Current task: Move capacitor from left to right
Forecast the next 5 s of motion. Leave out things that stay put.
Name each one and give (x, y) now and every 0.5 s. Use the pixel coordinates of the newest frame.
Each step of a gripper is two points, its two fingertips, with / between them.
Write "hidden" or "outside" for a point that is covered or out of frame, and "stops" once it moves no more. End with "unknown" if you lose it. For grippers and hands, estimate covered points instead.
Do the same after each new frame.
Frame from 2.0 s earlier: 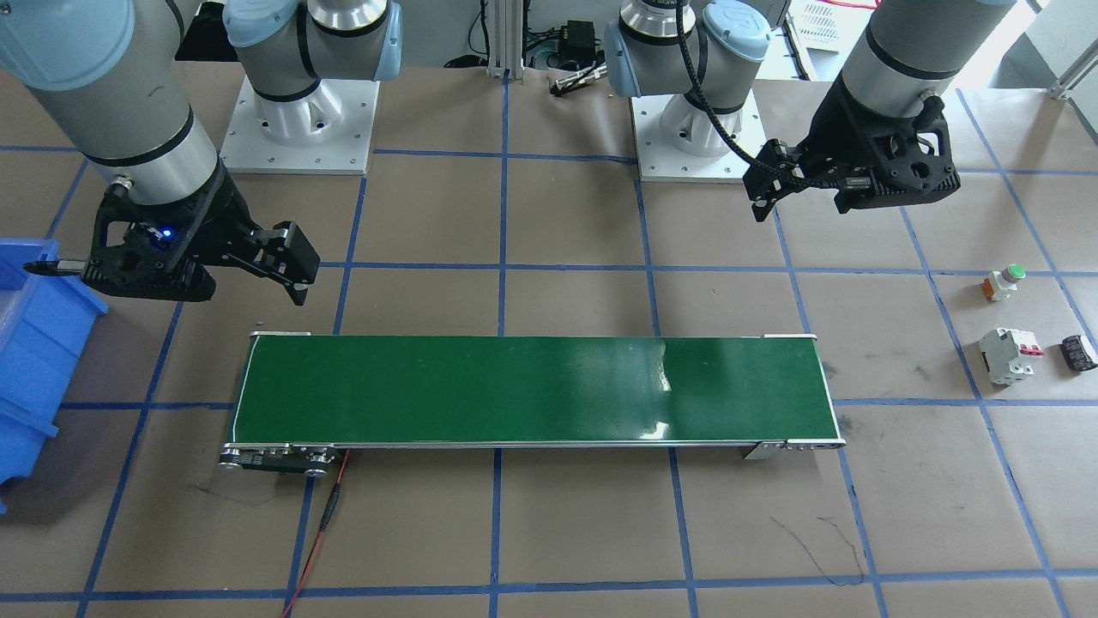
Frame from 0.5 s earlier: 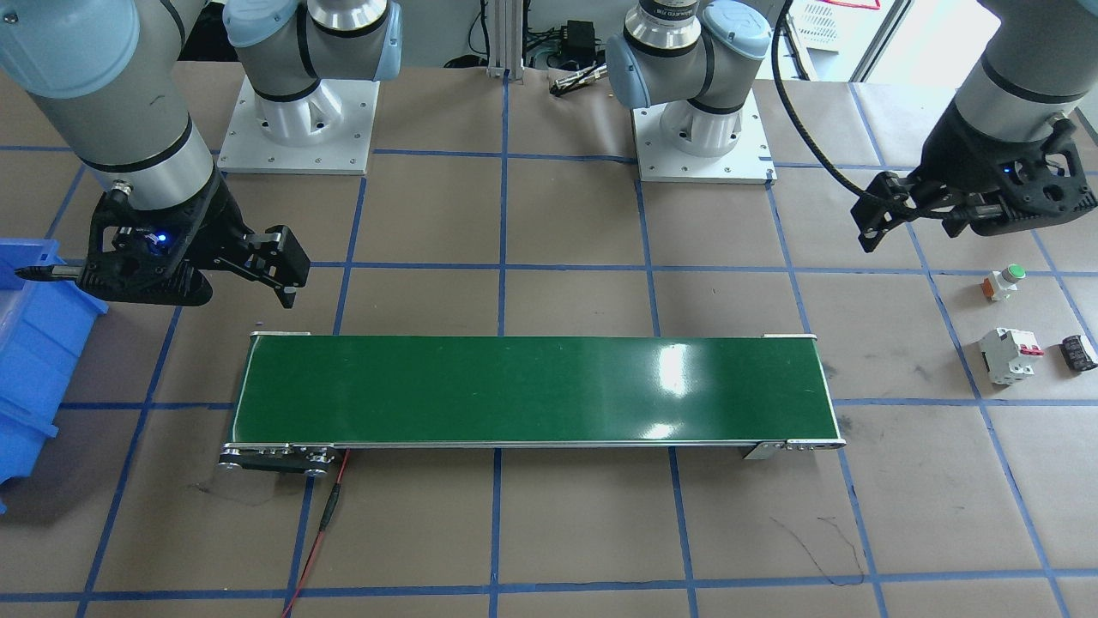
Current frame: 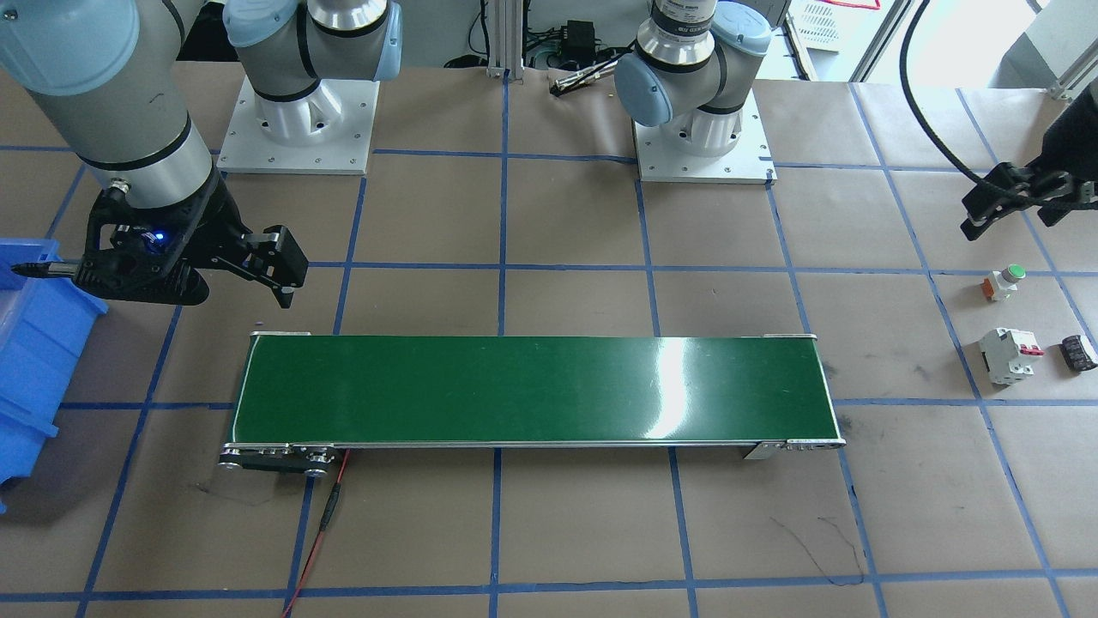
robot's left gripper: (1041, 221)/(971, 234) outside/(1042, 218) outside/(1094, 235) outside outside outside/(1096, 298) outside/(1077, 316) outside/(1060, 334) outside/(1052, 345) (1096, 355)/(1044, 349) (1093, 355)/(1045, 349)

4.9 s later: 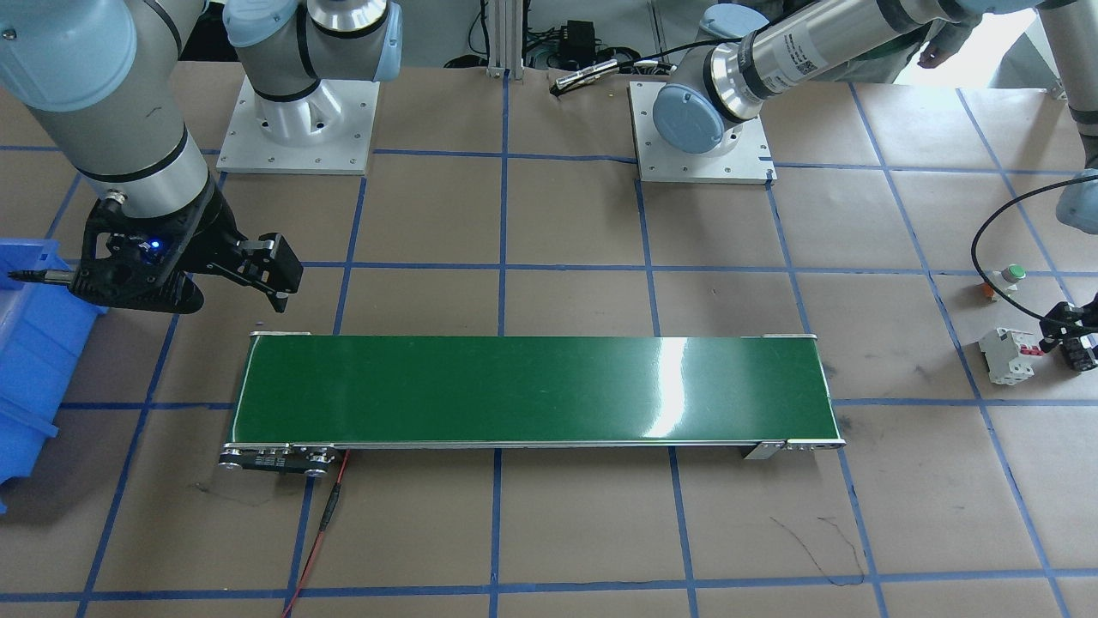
dark cylindrical capacitor: (1077, 352) (1077, 352) (1077, 352) (1077, 352) (1078, 352) (1084, 348) (1089, 344) (1094, 340) (1088, 341) (1081, 341) (1050, 339)
robot's left gripper: (1094, 355)/(1045, 349) (1087, 352)/(1048, 347) (1084, 349)/(1052, 346) (1089, 349)/(1052, 345) (1086, 351)/(1052, 347) (1081, 351)/(1055, 348) (1079, 351)/(1057, 349) outside/(1083, 336) outside outside (1081, 359)/(1050, 362)

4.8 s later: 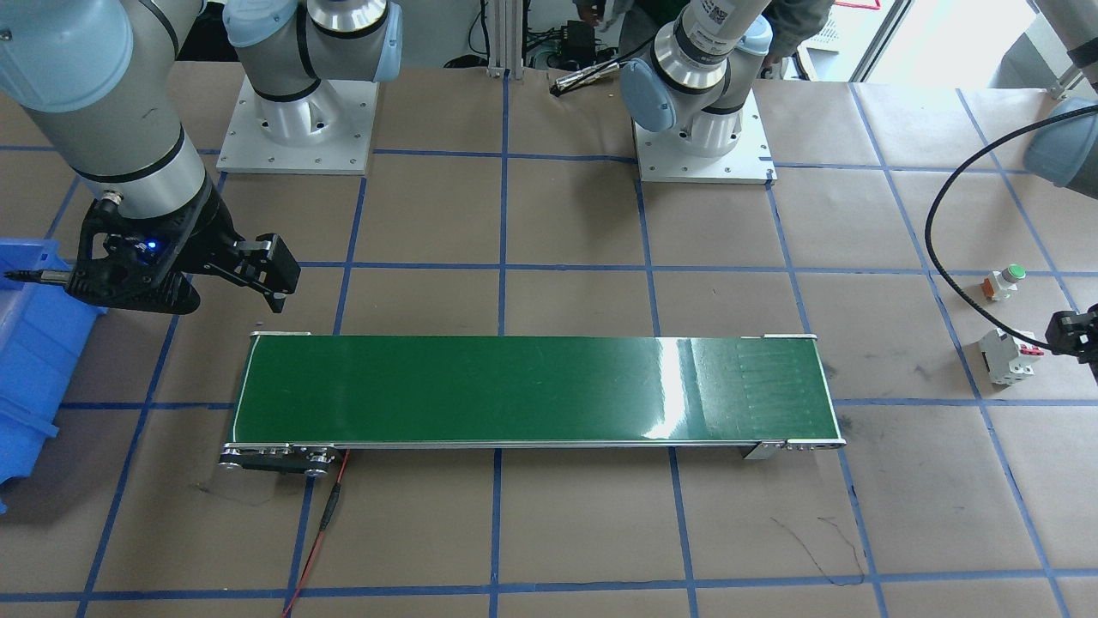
dark cylindrical capacitor: (1077, 342) (1008, 334) (938, 327) (882, 343) (826, 360) (796, 370) (821, 369) (846, 368) (851, 375) (839, 387) (822, 399)
robot's left gripper: outside/(1078, 359) (1037, 339)/(1006, 342) (950, 323)/(922, 328) (871, 342)/(845, 349) (799, 354)/(775, 361) (786, 367)/(762, 373) (826, 370)/(802, 373) (859, 363)/(833, 366) (855, 369)/(830, 370) (851, 387)/(826, 388) (828, 394)/(804, 393)

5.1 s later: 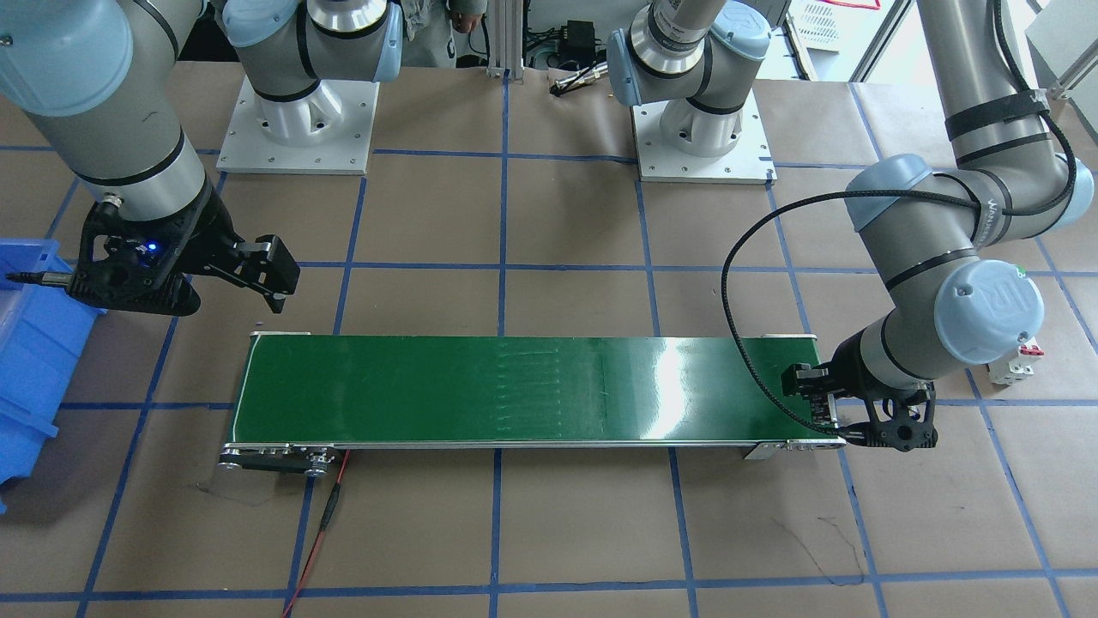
dark cylindrical capacitor: (820, 400) (812, 398) (805, 396) (795, 395) (779, 396) (762, 396) (743, 397) (719, 397) (694, 397) (668, 397) (644, 397)
robot's left gripper: (826, 393)/(802, 393) (824, 386)/(800, 386) (814, 385)/(791, 384) (825, 385)/(785, 385) (837, 385)/(780, 385) (846, 381)/(785, 382) (872, 379)/(805, 382) (909, 357)/(836, 361) (920, 294)/(843, 296) (914, 237)/(835, 238) (873, 268)/(798, 266)
robot's right gripper: (277, 306)/(193, 298) (278, 306)/(193, 298) (278, 306)/(193, 298) (278, 306)/(193, 298) (278, 306)/(193, 298) (278, 306)/(193, 298) (278, 306)/(193, 298) (281, 307)/(198, 300) (314, 307)/(237, 300) (343, 341)/(273, 334) (348, 368)/(279, 361)

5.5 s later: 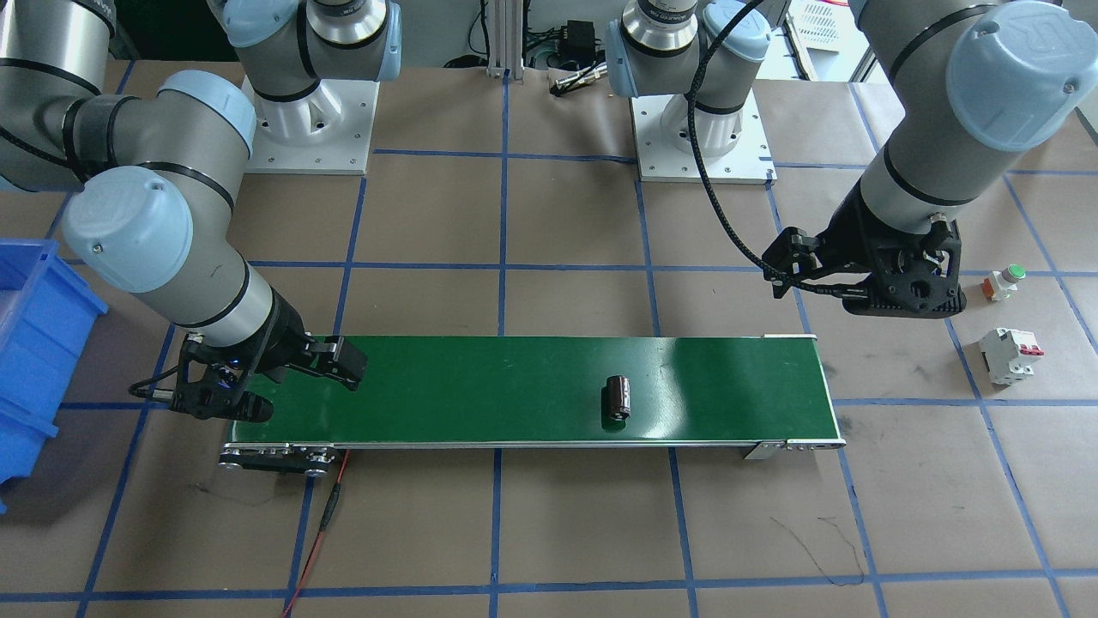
dark cylindrical capacitor: (618, 397) (593, 397) (569, 397) (543, 397) (516, 397) (490, 397) (464, 398) (437, 399) (411, 400) (394, 400) (393, 402)
robot's left gripper: (859, 294)/(779, 292) (862, 275)/(781, 273) (844, 263)/(766, 264) (833, 251)/(756, 253) stops
robot's right gripper: (353, 381)/(286, 373) (365, 400)/(299, 393) (385, 406)/(319, 403) (400, 402)/(335, 401) (418, 395)/(352, 396) (421, 394)/(355, 396) (422, 394)/(357, 395) (422, 392)/(358, 393) (423, 391)/(359, 392) (421, 389)/(364, 388) (413, 389)/(374, 387)

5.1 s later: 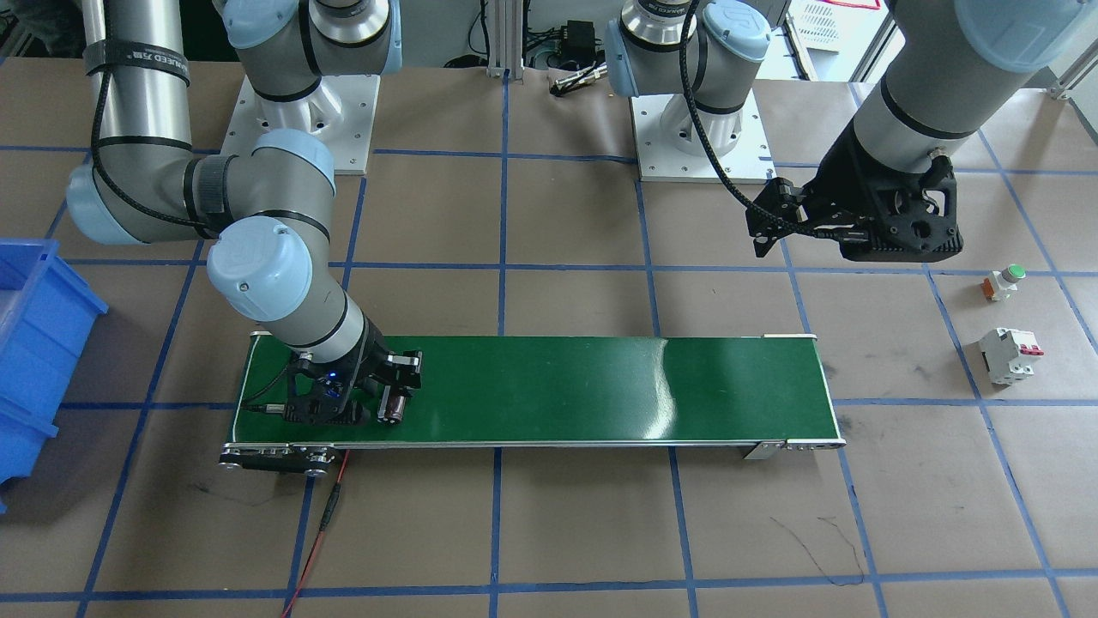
dark cylindrical capacitor: (393, 402) (369, 392) (239, 362) (76, 327) hidden hidden hidden hidden hidden hidden hidden
robot's left gripper: (839, 251)/(761, 251) (843, 246)/(765, 247) (844, 249)/(765, 250) (853, 266)/(773, 268) stops
robot's right gripper: (411, 388)/(374, 387) (391, 378)/(368, 376) (294, 377)/(267, 373) (87, 347)/(55, 344) outside outside outside outside outside outside (40, 360)/outside

